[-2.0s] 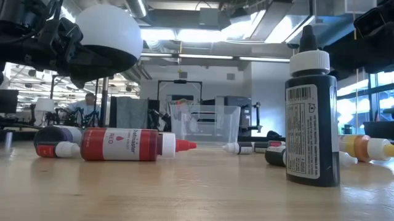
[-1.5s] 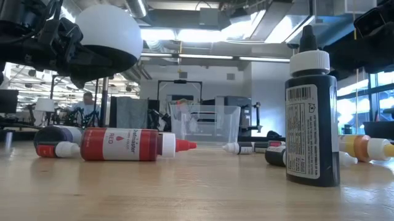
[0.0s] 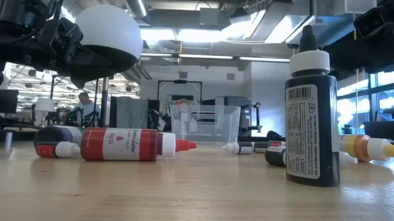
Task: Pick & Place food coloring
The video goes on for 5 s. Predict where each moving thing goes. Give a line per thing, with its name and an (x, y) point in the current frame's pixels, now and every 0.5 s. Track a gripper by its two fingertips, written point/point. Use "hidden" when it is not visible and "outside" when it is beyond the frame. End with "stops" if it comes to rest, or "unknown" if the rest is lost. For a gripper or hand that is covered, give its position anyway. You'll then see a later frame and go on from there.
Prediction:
robot's right gripper: (335, 49)/(320, 58) (335, 49)/(320, 58) (335, 49)/(320, 58) (334, 49)/(319, 57) (328, 49)/(314, 60) (325, 31)/(307, 53) (302, 28)/(297, 46) (325, 59)/(329, 73) (349, 86)/(349, 91) (385, 127)/(382, 129) (379, 147)/(382, 143)

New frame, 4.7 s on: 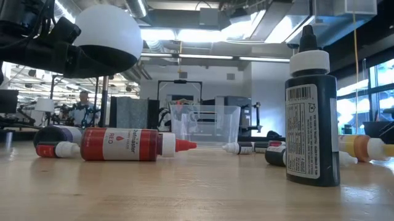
yellow food coloring bottle: (361, 148) (361, 148) (360, 142) (358, 133) (357, 124) (318, 66) (255, 50) (225, 59) (228, 77) (222, 91) (210, 95)
robot's right gripper: (380, 140)/(380, 135) (375, 157)/(379, 152) (367, 157)/(371, 152) (366, 154)/(369, 150) (366, 137)/(369, 133) (350, 49)/(354, 48) (267, 46)/(268, 46) (231, 43)/(233, 47) (239, 74)/(240, 76) (228, 74)/(229, 77) (219, 84)/(221, 87)

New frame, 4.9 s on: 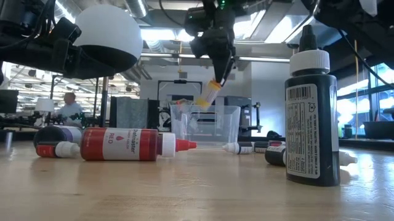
yellow food coloring bottle: (210, 94) (212, 101) (224, 113) (227, 116) (227, 117) (231, 120) (235, 123) stops
robot's right gripper: (219, 82)/(221, 86) (222, 88)/(224, 91) (235, 103)/(237, 104) (237, 103)/(237, 103) (237, 104)/(236, 104) (246, 112)/(244, 112) (247, 113)/(244, 112) (244, 113)/(241, 110) (248, 112)/(245, 110) (247, 78)/(245, 80) (261, 72)/(259, 75)

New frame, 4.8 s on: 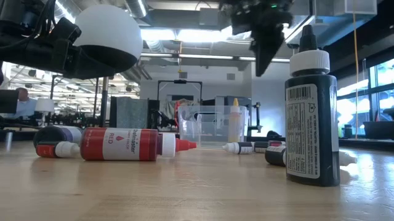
purple food coloring bottle: (62, 139) (62, 139) (62, 139) (62, 139) (62, 139) (62, 139) (58, 140) (50, 140) (47, 140) (50, 136) (79, 115)
small dark bottle with red label: (58, 150) (58, 150) (58, 150) (58, 150) (58, 150) (58, 150) (57, 150) (55, 150) (53, 150) (51, 150) (49, 150)
robot's left gripper: (115, 74)/(114, 72) (117, 62)/(115, 58) (117, 57)/(111, 44) (111, 78)/(106, 68) (95, 92)/(105, 85) (72, 117)/(91, 115) (65, 133)/(83, 134) (64, 141)/(81, 140) (78, 140)/(93, 138) (74, 150)/(87, 149) (75, 149)/(85, 148)
robot's right gripper: (261, 73)/(259, 75) (279, 99)/(275, 100) (278, 107)/(277, 106) (278, 107)/(277, 106) (278, 107)/(277, 107) (278, 107)/(277, 107) (278, 107)/(277, 107) (281, 114)/(279, 114) stops

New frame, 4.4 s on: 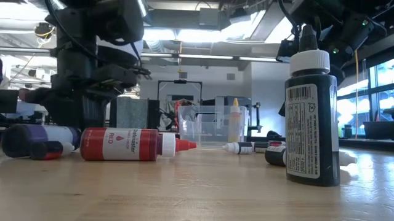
purple food coloring bottle: (44, 140) (73, 119) (103, 98) (132, 77) (166, 83) (199, 88) (219, 97) (215, 106) (212, 109) (208, 118) (206, 123)
robot's left gripper: (75, 146)/(88, 144) (75, 149)/(85, 148) (88, 139)/(97, 137) (156, 76)/(163, 69) (210, 31)/(215, 26) (225, 56)/(228, 53) (225, 86)/(229, 84) (221, 93)/(225, 92) (217, 99)/(222, 99) (213, 104)/(219, 103) (212, 106)/(219, 105)
robot's right gripper: (281, 115)/(280, 114) (281, 115)/(280, 114) (282, 115)/(279, 114) (278, 112)/(276, 111) (269, 105)/(269, 104) (263, 106)/(266, 104) (256, 111)/(261, 109) (251, 126)/(256, 122) (242, 119)/(247, 116) stops

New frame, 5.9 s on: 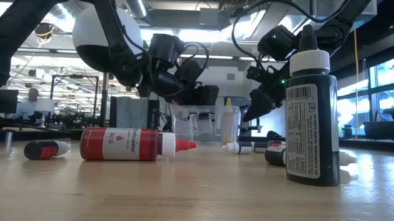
clear plastic bin: (206, 126) (206, 126) (201, 126) (198, 126) (201, 126) (213, 126) stops
robot's left gripper: (206, 103)/(214, 104) (209, 88)/(217, 88) (189, 88)/(196, 91) (154, 90)/(161, 95) (150, 117)/(157, 123) (171, 118)/(178, 123) (162, 105)/(169, 111) (151, 83)/(156, 84) (153, 56)/(144, 46) (154, 60)/(148, 49) (153, 63)/(147, 54)
robot's right gripper: (243, 121)/(249, 118) (244, 123)/(249, 121) (236, 114)/(241, 113) (235, 112)/(241, 110) (239, 116)/(245, 114) (245, 123)/(250, 121) (254, 112)/(259, 111) (267, 62)/(258, 71) (277, 37)/(262, 50) (279, 34)/(263, 47) (279, 34)/(263, 46)

